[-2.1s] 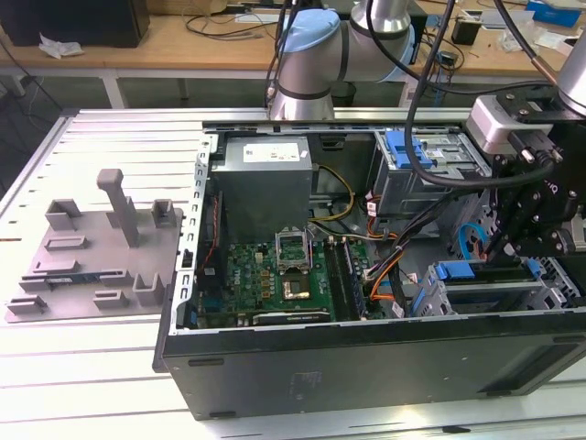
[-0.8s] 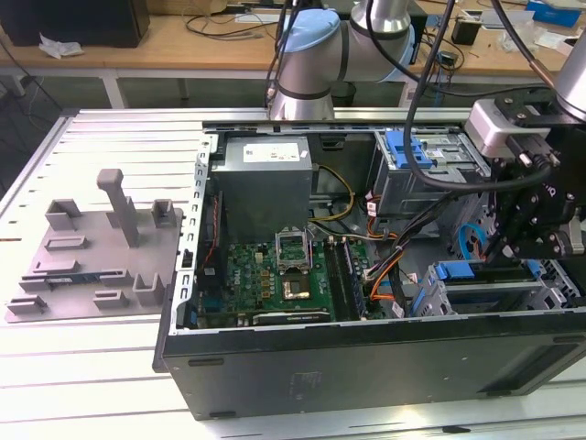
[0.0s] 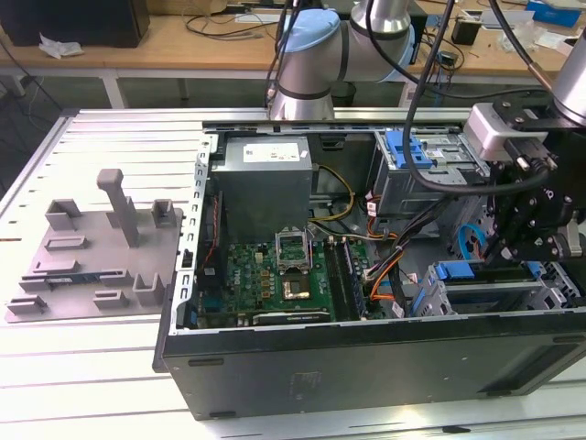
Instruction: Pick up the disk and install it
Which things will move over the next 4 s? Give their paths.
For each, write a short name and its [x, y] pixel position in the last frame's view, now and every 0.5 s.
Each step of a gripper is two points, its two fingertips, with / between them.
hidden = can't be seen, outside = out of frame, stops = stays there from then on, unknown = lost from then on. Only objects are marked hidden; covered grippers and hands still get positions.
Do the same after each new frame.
gripper: [492, 256]/[495, 261] [492, 258]/[494, 262] [490, 254]/[496, 266] [489, 249]/[499, 269] [490, 239]/[500, 259] [490, 225]/[500, 244] [494, 219]/[497, 225] [496, 218]/[496, 218] [496, 218]/[496, 218]

